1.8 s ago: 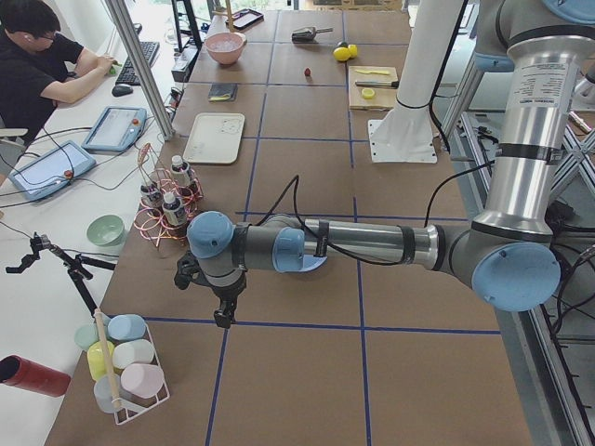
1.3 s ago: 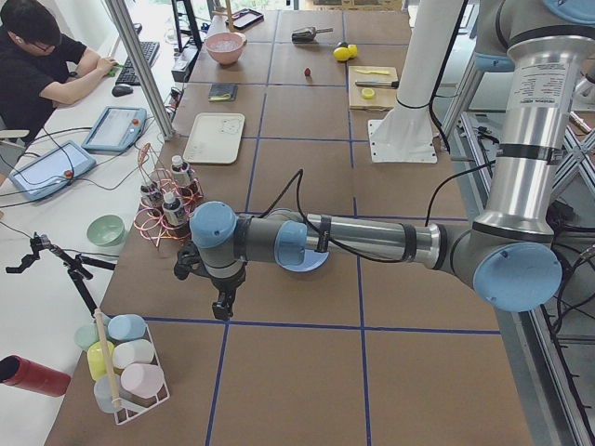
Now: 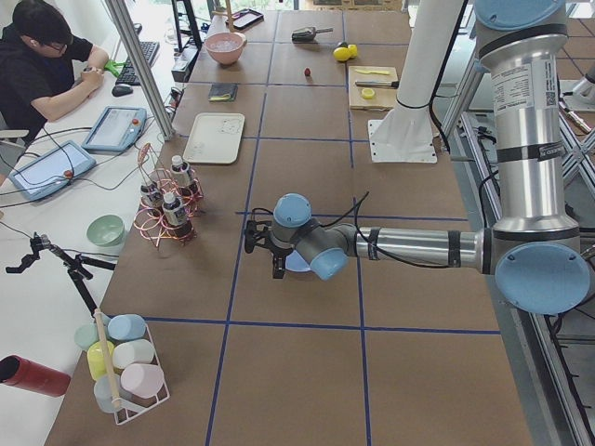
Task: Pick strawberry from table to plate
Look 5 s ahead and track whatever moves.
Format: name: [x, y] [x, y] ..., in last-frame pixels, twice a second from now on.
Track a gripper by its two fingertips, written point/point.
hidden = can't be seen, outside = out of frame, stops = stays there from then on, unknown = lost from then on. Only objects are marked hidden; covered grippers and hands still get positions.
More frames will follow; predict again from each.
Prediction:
blue plate: [302, 246] [302, 246] [302, 246] [305, 243] [310, 237] [305, 200] [297, 157] [293, 129] [298, 132] [302, 136] [302, 136]
robot's left gripper: [274, 272]/[276, 245] [286, 284]/[287, 259] [296, 280]/[296, 259] [298, 272]/[298, 268] [309, 253]/[309, 252] [288, 207]/[288, 205] [284, 152]/[283, 151] [302, 146]/[302, 145] [309, 152]/[307, 145] [300, 149]/[294, 130] [277, 149]/[274, 129]
robot's right gripper: [281, 3]/outside [281, 5]/outside [281, 5]/outside [280, 5]/outside [280, 5]/outside [280, 7]/[280, 1] [280, 8]/[279, 2] [280, 8]/[279, 2] [280, 9]/[279, 3] [280, 25]/[280, 19] [287, 57]/[287, 50]

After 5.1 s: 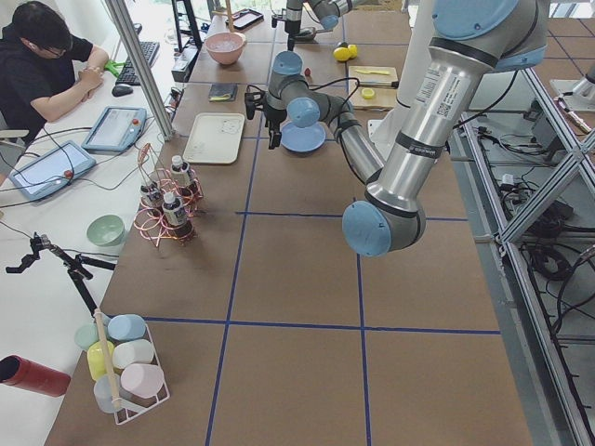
red strawberry: [307, 72] [307, 72] [307, 72] [307, 72] [304, 73] [298, 75] [299, 91] [303, 111] [303, 120] [303, 130] [303, 137]
robot's left gripper: [269, 150]/[266, 130] [259, 153]/[258, 133] [258, 153]/[257, 133] [258, 153]/[257, 134] [258, 154]/[257, 134] [256, 156]/[256, 136] [251, 179]/[256, 160] [250, 204]/[258, 185] [248, 224]/[257, 204] [241, 238]/[252, 217] [240, 240]/[251, 219]
robot's right gripper: [291, 62]/[291, 55] [301, 71]/[300, 63] [305, 76]/[304, 68] [305, 76]/[305, 71] [305, 75]/[304, 72] [299, 77]/[298, 74] [294, 92]/[295, 89] [301, 114]/[302, 111] [301, 129]/[302, 126] [299, 136]/[300, 132] [300, 139]/[301, 135]

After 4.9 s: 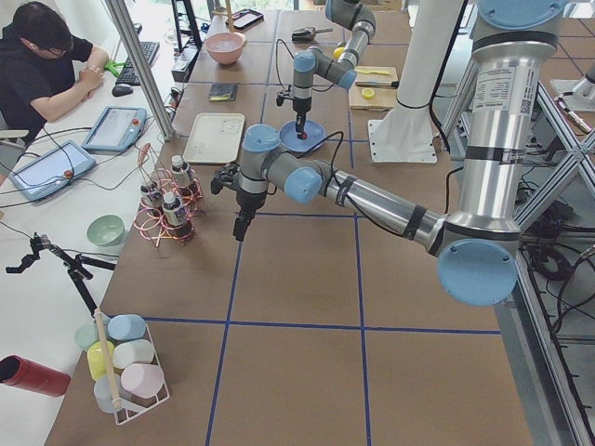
robot's left gripper: [240, 240]/[251, 219] [238, 241]/[249, 221] [230, 252]/[243, 231] [221, 281]/[236, 257] [219, 310]/[235, 281] [223, 317]/[238, 287] [229, 323]/[242, 292] [255, 341]/[265, 307] [264, 331]/[271, 297] stops
robot's right gripper: [300, 139]/[300, 135] [299, 140]/[301, 134] [293, 132]/[297, 122] [279, 93]/[282, 84] [277, 58]/[277, 49] [283, 24]/[279, 16] [295, 12]/[291, 5] [295, 11]/[292, 5] stops

